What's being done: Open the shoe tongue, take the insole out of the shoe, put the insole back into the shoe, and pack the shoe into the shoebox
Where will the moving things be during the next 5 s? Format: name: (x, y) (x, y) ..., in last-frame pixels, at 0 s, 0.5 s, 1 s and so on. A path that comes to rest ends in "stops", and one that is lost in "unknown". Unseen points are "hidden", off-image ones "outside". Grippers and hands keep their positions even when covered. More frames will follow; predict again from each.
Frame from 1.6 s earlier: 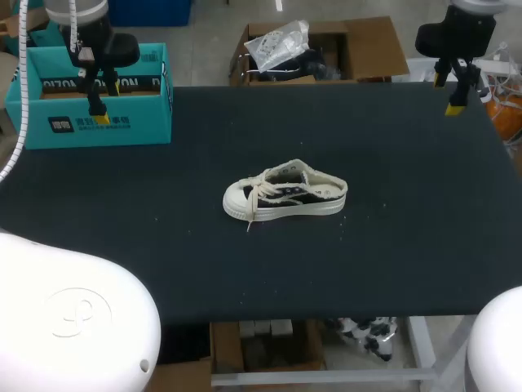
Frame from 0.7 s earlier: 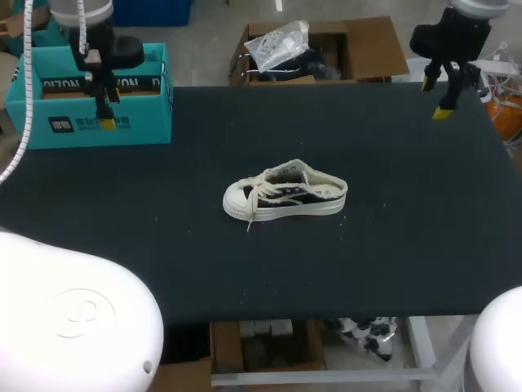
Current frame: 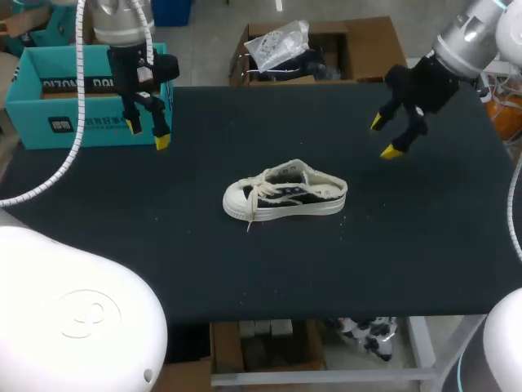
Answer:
robot's left gripper: (149, 133) (149, 131) (180, 133) (216, 144) (230, 154) (237, 155) (245, 159) (257, 161) (285, 165) (293, 172) (292, 171)
robot's right gripper: (383, 137) (377, 139) (368, 161) (358, 181) (343, 187) (334, 192) (330, 194) stops

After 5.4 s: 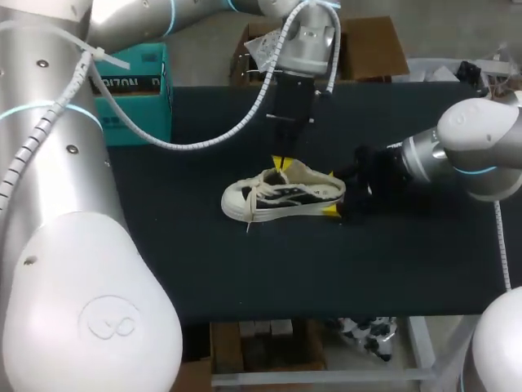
robot's left gripper: (280, 163) (246, 172) (233, 177) (236, 146) (256, 138) (268, 145) (286, 165) (285, 170) (288, 191) (287, 201) (292, 205)

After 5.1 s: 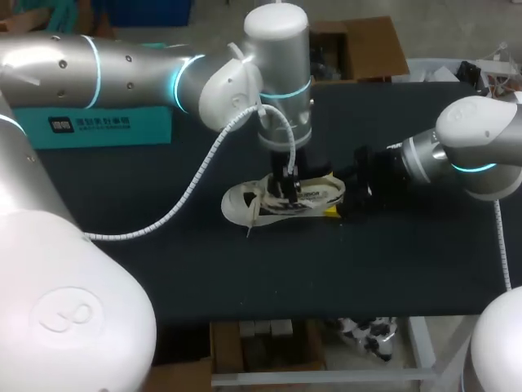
robot's left gripper: (292, 206) (293, 202) (292, 197) (292, 195) (297, 188) (289, 182) (300, 179) (319, 188) (329, 192) (329, 192) (327, 182)

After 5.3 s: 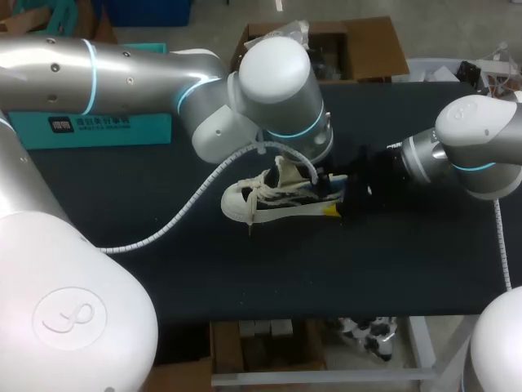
blue and white insole: (292, 190) (295, 187) (308, 177) (326, 166) (339, 142) (333, 137) (312, 126) (271, 119) (221, 124) (183, 137) (175, 145)
robot's left gripper: (325, 178) (328, 173) (331, 159) (344, 147) (344, 118) (337, 111) (310, 101) (259, 94) (201, 99) (159, 116) (149, 125)
robot's right gripper: (329, 195) (329, 195) (329, 194) (342, 193) (365, 182) (370, 163) (359, 150) (335, 143) (314, 145) (301, 153) (298, 159)

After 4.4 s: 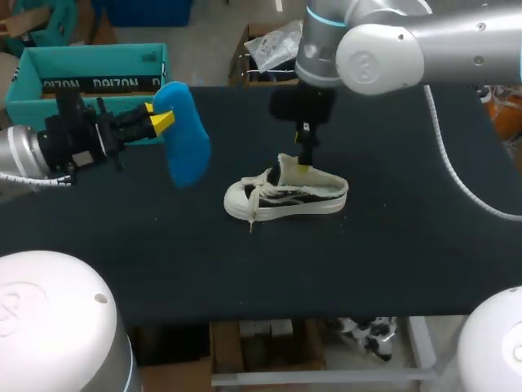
black and white canvas shoe: (285, 192) (285, 192) (286, 190) (288, 181) (283, 186) (281, 206) (285, 205) (290, 206) (294, 208) stops
blue and white insole: (184, 135) (176, 144) (172, 149) (177, 143) (208, 115) (239, 98) (241, 92) (243, 90) (247, 94) (247, 107) (253, 126)
robot's left gripper: (163, 112) (149, 123) (150, 129) (156, 123) (187, 96) (218, 75) (222, 66) (222, 67) (228, 72) (231, 80) (235, 98)
robot's right gripper: (302, 151) (298, 158) (298, 162) (299, 155) (295, 159) (294, 182) (297, 186) (305, 189) (308, 191) (319, 184) (335, 181)

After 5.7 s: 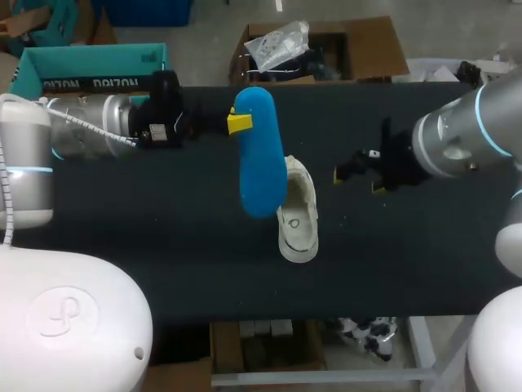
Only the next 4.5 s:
blue and white insole: (261, 153) (265, 159) (266, 161) (266, 161) (266, 161) (266, 161) (266, 161) (267, 161) (274, 170) (290, 178)
robot's left gripper: (243, 117) (245, 123) (246, 123) (246, 123) (246, 123) (246, 123) (246, 123) (246, 123) (255, 141) (270, 157)
robot's right gripper: (360, 182) (360, 183) (362, 189) (349, 183) (348, 181) (336, 182) (335, 188) (331, 188) (336, 197) (328, 202)

